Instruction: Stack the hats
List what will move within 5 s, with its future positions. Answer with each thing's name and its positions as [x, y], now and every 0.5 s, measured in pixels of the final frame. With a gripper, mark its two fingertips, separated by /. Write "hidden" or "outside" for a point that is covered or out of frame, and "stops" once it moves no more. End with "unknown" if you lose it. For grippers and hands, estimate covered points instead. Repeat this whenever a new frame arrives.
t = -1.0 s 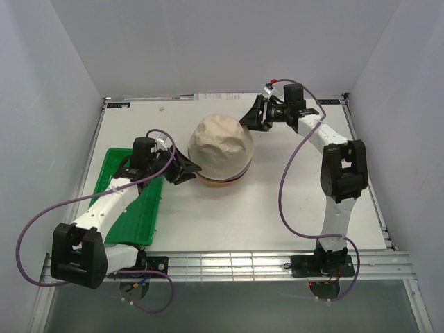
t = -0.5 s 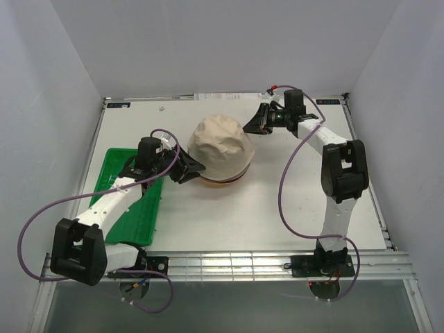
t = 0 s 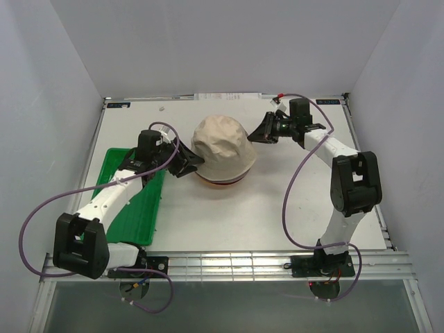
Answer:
robot's left gripper: [197, 168]/[203, 160] [187, 166]/[194, 157] [191, 171]/[196, 162] [193, 166]/[196, 159] [193, 159]/[193, 159] [188, 156]/[188, 156] [186, 153]/[186, 153] stops
robot's right gripper: [247, 139]/[247, 139] [249, 147]/[249, 147] [250, 148]/[250, 148] [250, 149]/[250, 149] [250, 149]/[250, 149] [253, 140]/[256, 142] [250, 126]/[254, 132] [246, 125]/[249, 130] [244, 128]/[247, 133] [243, 130]/[245, 135] [243, 136]/[243, 136]

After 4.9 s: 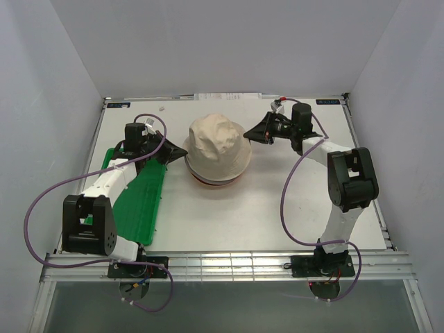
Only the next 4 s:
robot's left gripper: [186, 152]/[186, 152] [186, 153]/[186, 153] [187, 153]/[187, 153] [187, 153]/[187, 153] [184, 153]/[184, 153] [182, 148]/[182, 148] [177, 148]/[183, 142] [162, 140]/[173, 134] [156, 141]/[169, 136]
robot's right gripper: [243, 135]/[244, 136] [243, 139]/[243, 139] [244, 141]/[244, 141] [244, 143]/[244, 143] [249, 152]/[249, 152] [250, 141]/[253, 144] [251, 139]/[255, 143] [258, 136]/[264, 140] [279, 135]/[296, 137]

